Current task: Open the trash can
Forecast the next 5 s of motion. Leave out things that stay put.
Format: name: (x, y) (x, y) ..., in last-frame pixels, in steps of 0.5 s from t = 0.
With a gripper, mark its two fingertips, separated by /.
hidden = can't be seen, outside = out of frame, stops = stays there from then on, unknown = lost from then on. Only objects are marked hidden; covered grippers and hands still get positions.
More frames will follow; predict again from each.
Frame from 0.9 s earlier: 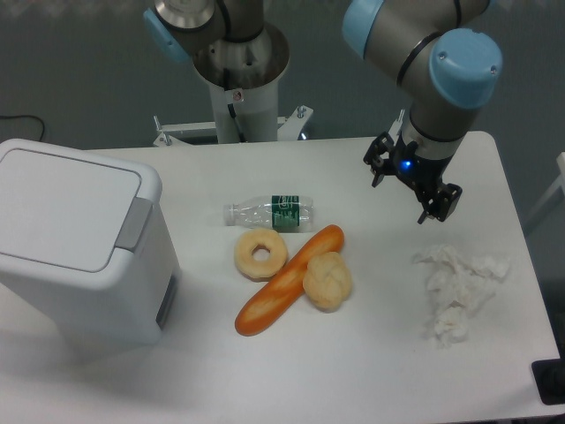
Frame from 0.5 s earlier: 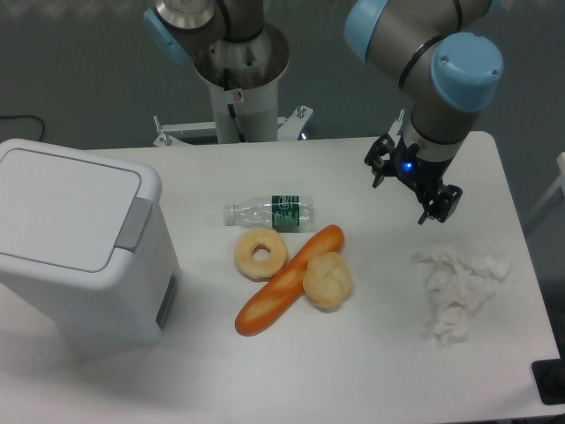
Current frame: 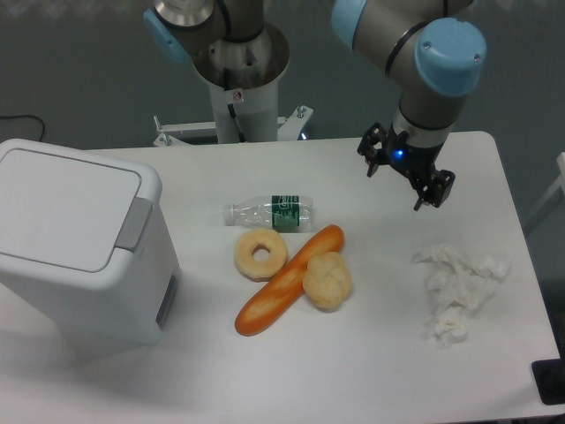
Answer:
white trash can lid: (62, 208) (62, 208) (62, 208) (62, 208) (62, 208) (62, 208) (62, 208) (60, 206) (29, 185) (5, 170) (5, 171)
gripper: (417, 204)/(374, 174) (404, 198)/(366, 180) (334, 209)/(324, 206) (270, 223)/(269, 223) (219, 235)/(218, 235) (156, 234)/(154, 234) (143, 231)/(140, 231) (144, 233)/(141, 233) (143, 238)/(141, 237) (168, 237)/(117, 220) (274, 248)/(210, 233)

